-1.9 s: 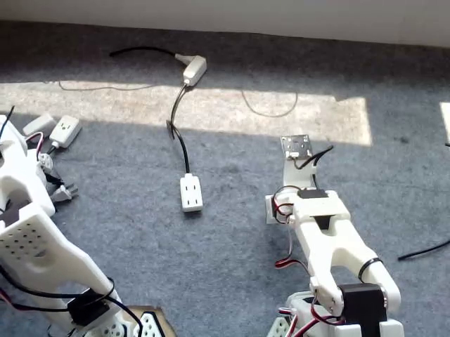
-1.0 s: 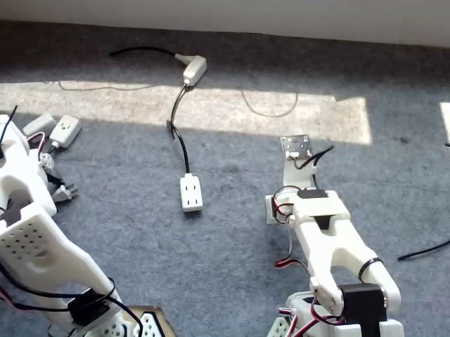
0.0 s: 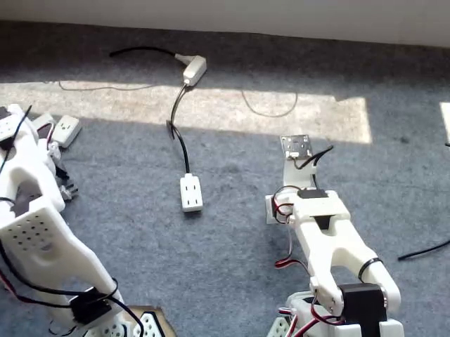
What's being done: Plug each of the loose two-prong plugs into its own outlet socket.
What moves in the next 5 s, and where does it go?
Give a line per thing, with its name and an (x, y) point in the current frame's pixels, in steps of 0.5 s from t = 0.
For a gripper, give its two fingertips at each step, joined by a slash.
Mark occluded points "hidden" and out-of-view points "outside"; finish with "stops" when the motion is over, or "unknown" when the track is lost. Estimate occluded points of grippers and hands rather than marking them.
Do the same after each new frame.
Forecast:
white two-prong plug with black cord: (62, 194) (62, 194) (62, 194) (63, 204) (60, 207) (61, 206) (61, 204) (62, 202) (64, 201) (67, 199) (74, 196)
left gripper: (57, 199)/(69, 180) (56, 200)/(68, 181) (56, 201)/(67, 183) (56, 207)/(63, 198) (55, 211)/(60, 204) (55, 210)/(60, 202) (55, 209)/(60, 199) (57, 207)/(61, 196) (59, 206)/(64, 194) (62, 204)/(67, 193) (69, 202)/(75, 190)

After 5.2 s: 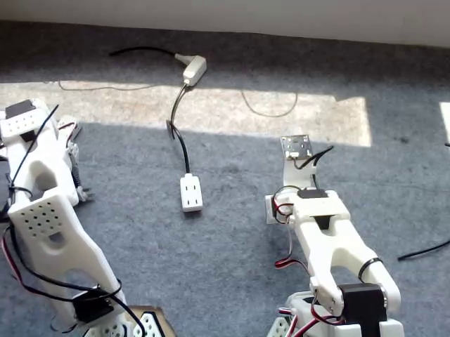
white two-prong plug with black cord: (79, 194) (84, 190) (84, 190) (89, 190) (89, 189) (89, 188) (89, 186) (95, 175) (133, 134) (199, 138) (221, 146)
left gripper: (74, 200)/(79, 188) (79, 195)/(87, 183) (79, 195)/(91, 185) (84, 194)/(97, 189) (84, 193)/(96, 187) (84, 192)/(95, 184) (84, 191)/(94, 182) (91, 179)/(101, 171) (129, 139)/(138, 131) (194, 142)/(202, 133) (216, 150)/(222, 140)
right gripper: (277, 216)/(283, 216) (277, 216)/(283, 216) (277, 216)/(283, 216) (277, 216)/(283, 216) (277, 216)/(283, 216) (277, 216)/(283, 216) (277, 216)/(283, 216) (277, 216)/(283, 216) (277, 216)/(283, 216) (278, 214)/(284, 214) (282, 204)/(288, 204)

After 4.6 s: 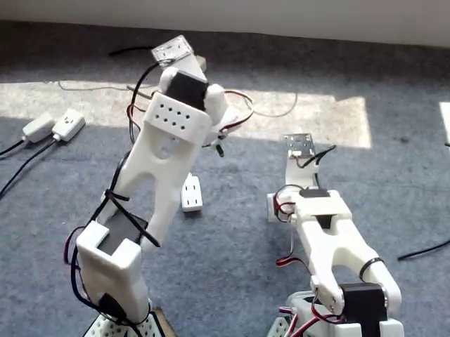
white two-prong plug with black cord: (214, 141) (223, 147) (232, 153) (241, 157) (246, 158) hidden hidden (238, 101) (239, 113) (241, 130) (246, 133)
left gripper: (208, 145)/(216, 136) (217, 151)/(224, 141) (227, 157)/(232, 147) (236, 161)/(240, 151) (243, 163)/(247, 153) (253, 166)/(257, 157) (248, 159)/(251, 149) (238, 127)/(239, 116) (234, 119)/(235, 108) (237, 136)/(238, 125) (241, 139)/(243, 128)
right gripper: (278, 214)/(284, 214) (283, 202)/(289, 202) (285, 189)/(291, 189) (279, 171)/(285, 170) (279, 156)/(284, 155) (277, 152)/(282, 152) (270, 138)/(274, 138) (267, 154)/(272, 154) (272, 160)/(277, 159) (279, 147)/(284, 147) (284, 143)/(289, 142)

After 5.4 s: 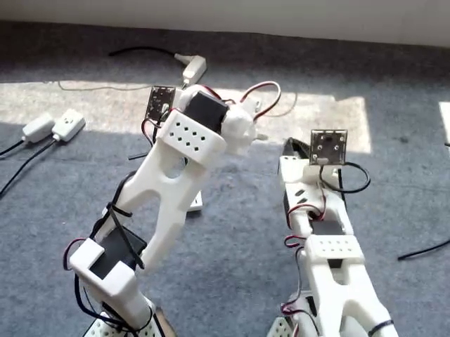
white two-prong plug with black cord: (250, 136) (249, 136) (242, 137) (255, 140) (240, 130) (248, 135) (255, 140) (258, 142) hidden hidden hidden
left gripper: (245, 141)/(247, 130) (244, 141)/(246, 130) (238, 143)/(239, 131) (249, 145)/(251, 133) (236, 136)/(237, 124) (243, 140)/(245, 129) (250, 145)/(252, 134) (252, 147)/(255, 136) (251, 146)/(254, 135) (242, 139)/(244, 127) (236, 128)/(238, 117)
right gripper: (288, 139)/(292, 138) (274, 132)/(278, 131) (259, 136)/(264, 136) (262, 152)/(267, 152) (282, 135)/(286, 135) (275, 140)/(280, 139) (268, 145)/(273, 144) (293, 131)/(298, 130) (274, 123)/(278, 123) (256, 113)/(261, 111) (253, 98)/(258, 97)

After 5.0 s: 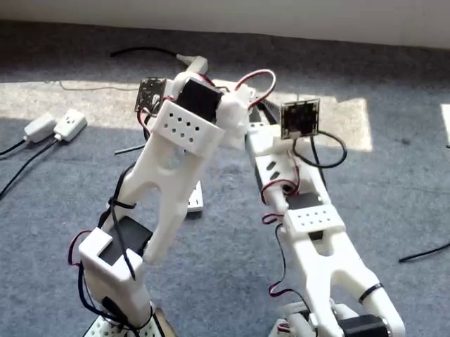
left gripper: (236, 128)/(238, 117) (242, 121)/(243, 110) (247, 119)/(250, 108) (218, 124)/(219, 113) (195, 126)/(198, 116) (175, 125)/(181, 118) (169, 149)/(177, 142) (182, 182)/(187, 173) (187, 190)/(190, 180) (189, 195)/(191, 186) (193, 196)/(195, 186)
right gripper: (253, 98)/(258, 97) (266, 93)/(271, 92) (290, 123)/(295, 122) (297, 148)/(302, 148) (298, 164)/(303, 163) (295, 172)/(300, 170) (293, 178)/(298, 176) (293, 178)/(298, 176) (293, 178)/(298, 176) (293, 178)/(298, 176) (268, 171)/(273, 169)

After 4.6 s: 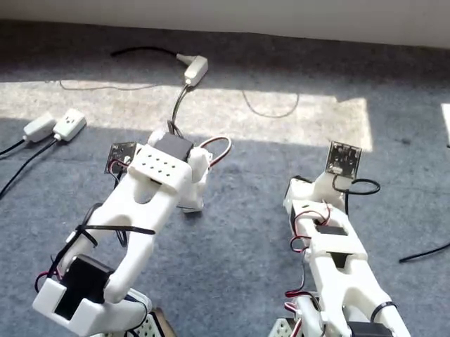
left gripper: (189, 197)/(191, 187) (194, 196)/(197, 186) (199, 196)/(202, 186) (198, 197)/(200, 187) (195, 194)/(197, 185) (196, 193)/(198, 183) (188, 190)/(189, 180) (178, 189)/(178, 179) (186, 195)/(186, 185) (190, 196)/(190, 186) (190, 197)/(190, 187)
right gripper: (293, 178)/(298, 176) (261, 169)/(266, 167) (229, 161)/(234, 159) (224, 161)/(229, 159) (225, 152)/(229, 150) (237, 149)/(241, 147) (264, 148)/(268, 147) (282, 153)/(287, 152) (289, 159)/(294, 158) stops

